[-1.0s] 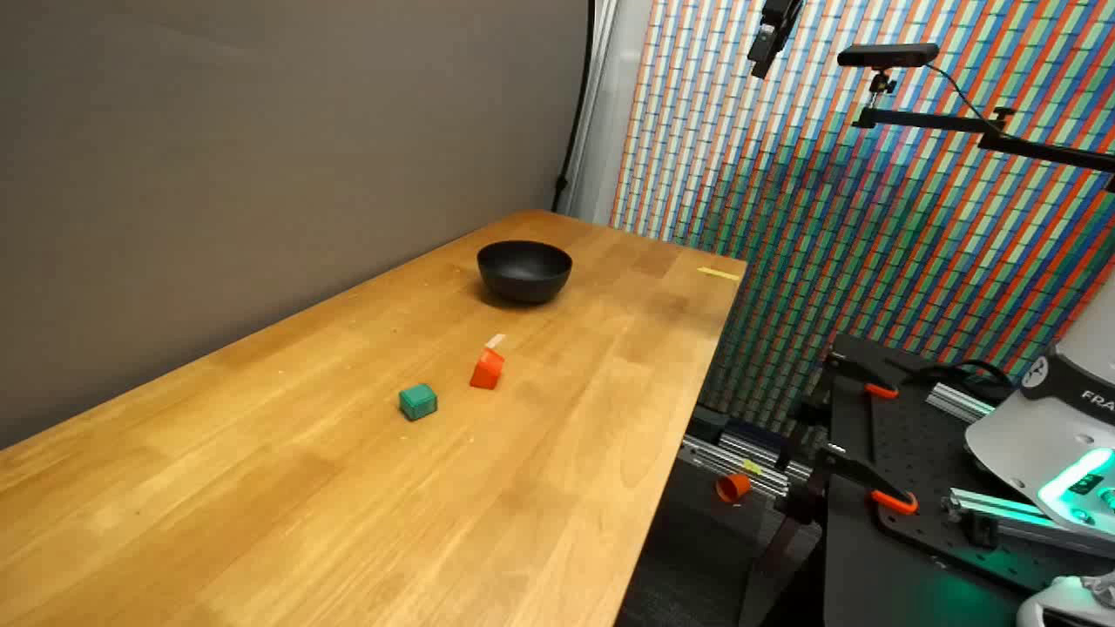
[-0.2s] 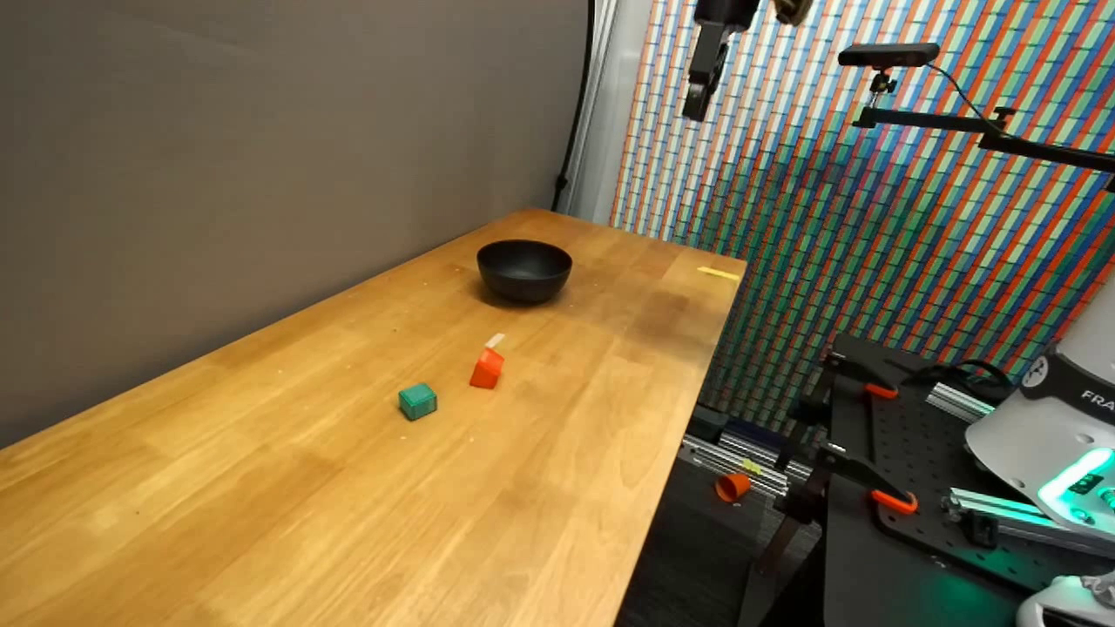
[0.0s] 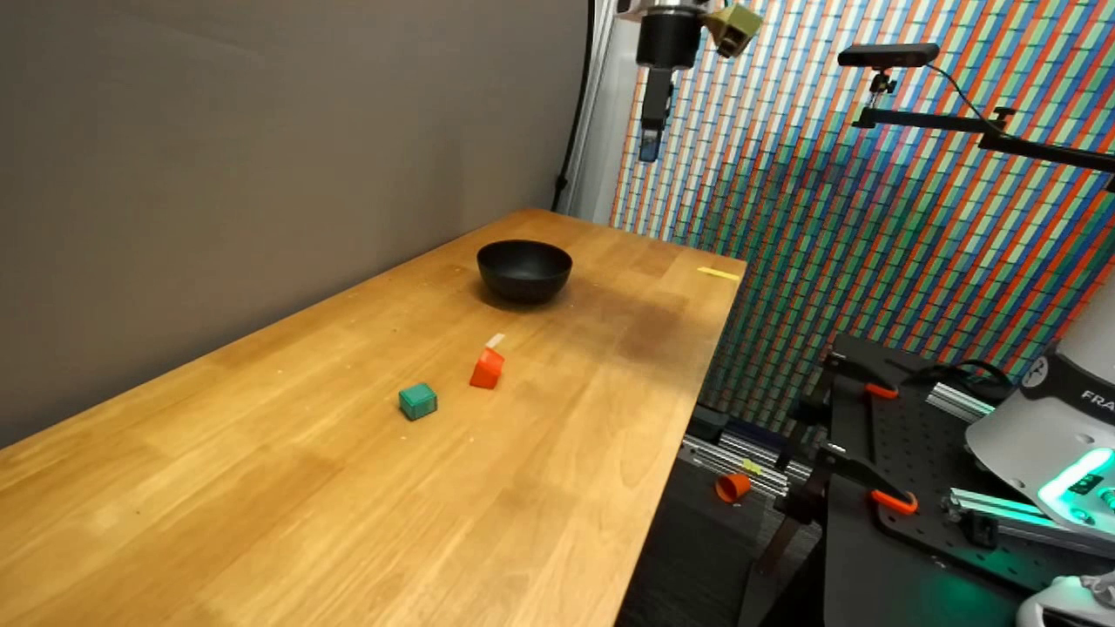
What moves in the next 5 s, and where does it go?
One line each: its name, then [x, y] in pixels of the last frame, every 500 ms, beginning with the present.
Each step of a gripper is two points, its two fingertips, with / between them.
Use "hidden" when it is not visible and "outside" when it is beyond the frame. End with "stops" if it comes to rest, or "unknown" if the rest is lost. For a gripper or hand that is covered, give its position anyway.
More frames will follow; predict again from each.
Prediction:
red block: [488, 369] [488, 369] [488, 369] [488, 369] [488, 369] [490, 342] [515, 263] [535, 212] hidden hidden hidden
gripper: [653, 157]/[650, 161] [562, 232]/[564, 247] [522, 280]/[524, 298] [500, 323]/[503, 349] [490, 345]/[491, 378] [493, 352]/[492, 370] [519, 236]/[514, 252] [549, 218]/[542, 233] [551, 235]/[538, 261] [502, 263]/[488, 291] [466, 307]/[462, 342]

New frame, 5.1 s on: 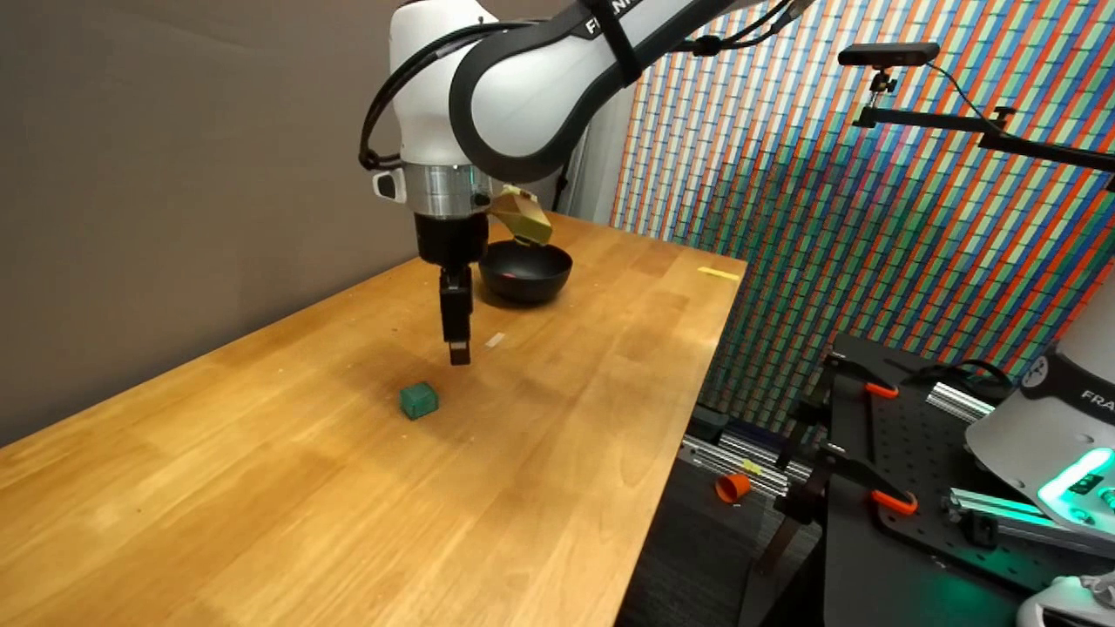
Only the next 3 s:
green cube: [418, 401] [414, 407] [411, 413] [409, 411] [425, 358] [465, 267] [510, 254]
gripper: [461, 325]/[461, 361] [449, 376]/[457, 415] [421, 396]/[433, 438] [414, 413]/[420, 434] [431, 348]/[433, 365] [474, 252]/[470, 266] [520, 244]/[514, 256]

